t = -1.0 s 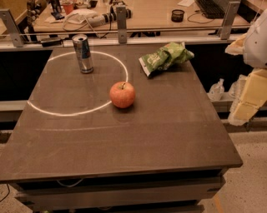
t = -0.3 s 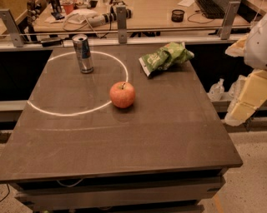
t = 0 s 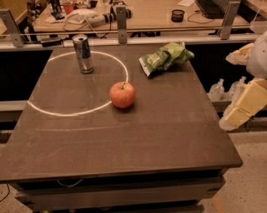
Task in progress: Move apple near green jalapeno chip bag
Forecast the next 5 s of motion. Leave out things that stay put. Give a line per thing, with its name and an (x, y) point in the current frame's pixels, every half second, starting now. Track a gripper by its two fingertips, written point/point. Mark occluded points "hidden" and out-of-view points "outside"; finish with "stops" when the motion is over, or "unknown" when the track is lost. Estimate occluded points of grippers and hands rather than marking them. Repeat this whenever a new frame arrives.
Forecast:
robot gripper: (224, 125)/(228, 59) (198, 129)/(214, 68) (172, 134)/(196, 75) (147, 138)/(181, 81) (143, 137)/(179, 83) (130, 133)/(168, 84) (122, 124)/(158, 79) (115, 119)/(151, 78) (110, 114)/(146, 79) (110, 111)/(142, 82) (113, 104)/(133, 86)

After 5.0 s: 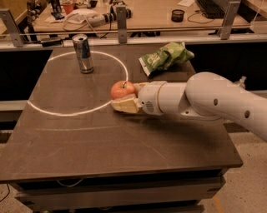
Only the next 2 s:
red apple: (124, 94) (131, 89) (143, 83) (154, 79) (160, 74)
robot gripper: (113, 104)/(133, 86) (120, 99)/(140, 82) (131, 93)/(151, 77) (143, 88)/(163, 72) (149, 82)/(168, 69)

